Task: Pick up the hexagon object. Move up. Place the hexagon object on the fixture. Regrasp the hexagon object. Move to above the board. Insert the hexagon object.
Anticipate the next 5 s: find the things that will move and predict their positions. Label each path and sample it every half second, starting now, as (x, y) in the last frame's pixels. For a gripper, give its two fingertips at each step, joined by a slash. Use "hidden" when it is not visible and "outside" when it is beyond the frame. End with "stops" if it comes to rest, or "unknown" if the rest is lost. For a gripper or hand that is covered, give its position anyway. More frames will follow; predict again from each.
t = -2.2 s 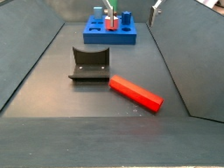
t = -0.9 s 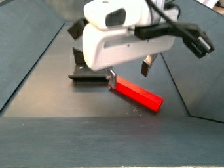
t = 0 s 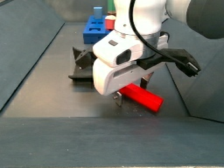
red hexagonal peg: (136, 93) (134, 92) (134, 92) (135, 87) (137, 77) (139, 67) (135, 49) (130, 31) (115, 15) (100, 8) (91, 12)
gripper: (121, 102)/(142, 89) (125, 96)/(135, 91) (125, 97)/(134, 92) (124, 94)/(134, 89) (126, 85)/(136, 79) (126, 73)/(137, 67) (128, 55)/(141, 50) (121, 35)/(135, 32) (103, 16)/(117, 17) (94, 9)/(106, 11) (86, 12)/(98, 13)

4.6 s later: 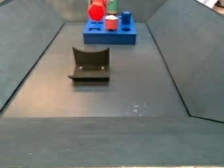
red hexagonal peg: (98, 8) (89, 13) (89, 16) (90, 21) (91, 38) (90, 50) stops
gripper: (92, 9)/(104, 11) (84, 13)/(96, 14) (82, 16)/(96, 17) (83, 15)/(96, 16) (85, 33)/(97, 33) (85, 52)/(96, 51) (80, 53)/(100, 53) (75, 42)/(101, 42) (71, 24)/(100, 24) (69, 3)/(99, 1) outside

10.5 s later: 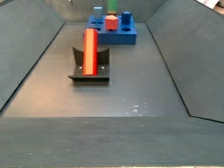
red hexagonal peg: (90, 52) (90, 52) (90, 52) (92, 52) (94, 39) (97, 26) (101, 14) (104, 1) hidden hidden hidden
gripper: (74, 2)/(104, 1) (77, 22)/(104, 21) (78, 35)/(103, 33) (86, 43)/(97, 42) (88, 28)/(100, 27) (92, 9)/(105, 9) outside outside outside outside outside

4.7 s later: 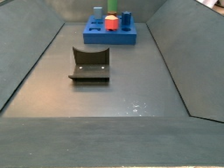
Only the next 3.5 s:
red hexagonal peg: hidden hidden (126, 2) (127, 8) (128, 11) (127, 13) (125, 15) (124, 17)
gripper: outside outside outside outside outside (123, 0)/(132, 1) (120, 8)/(128, 10) (120, 9)/(127, 10)

